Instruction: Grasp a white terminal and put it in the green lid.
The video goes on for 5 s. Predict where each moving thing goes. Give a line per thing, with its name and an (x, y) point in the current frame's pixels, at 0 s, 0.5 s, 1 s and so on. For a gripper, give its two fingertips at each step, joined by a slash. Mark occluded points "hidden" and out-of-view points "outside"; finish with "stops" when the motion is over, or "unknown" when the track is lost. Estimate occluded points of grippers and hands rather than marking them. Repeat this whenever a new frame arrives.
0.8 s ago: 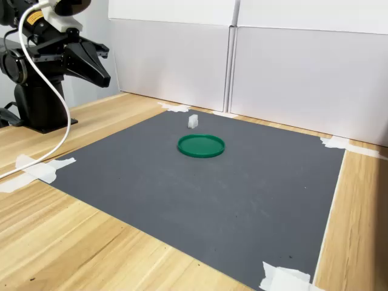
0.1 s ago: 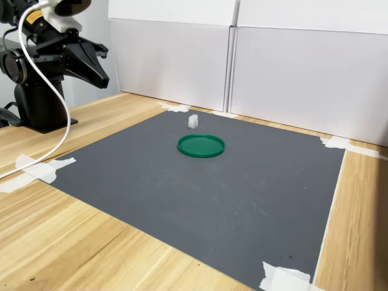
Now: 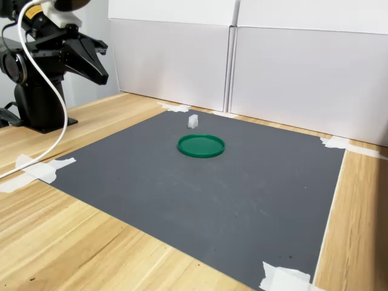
white terminal block: (193, 121) (193, 121) (193, 121) (193, 121) (193, 121) (193, 121) (193, 121) (193, 121) (193, 121) (192, 113) (195, 120)
black robot gripper: (107, 78)/(106, 81) (139, 66)/(139, 67) (166, 58)/(168, 59) (171, 70)/(180, 71) (175, 82)/(192, 84) (180, 96)/(202, 99) (179, 110)/(201, 116) (181, 118)/(202, 124) (187, 122)/(197, 126) (189, 114)/(196, 116) (191, 120)/(198, 123)

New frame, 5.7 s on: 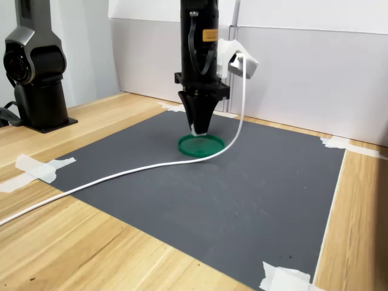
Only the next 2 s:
white terminal block: (199, 129) (196, 139) stops
black robot gripper: (195, 129)/(201, 133) (192, 136)/(202, 141) (222, 105)/(241, 106) outside outside

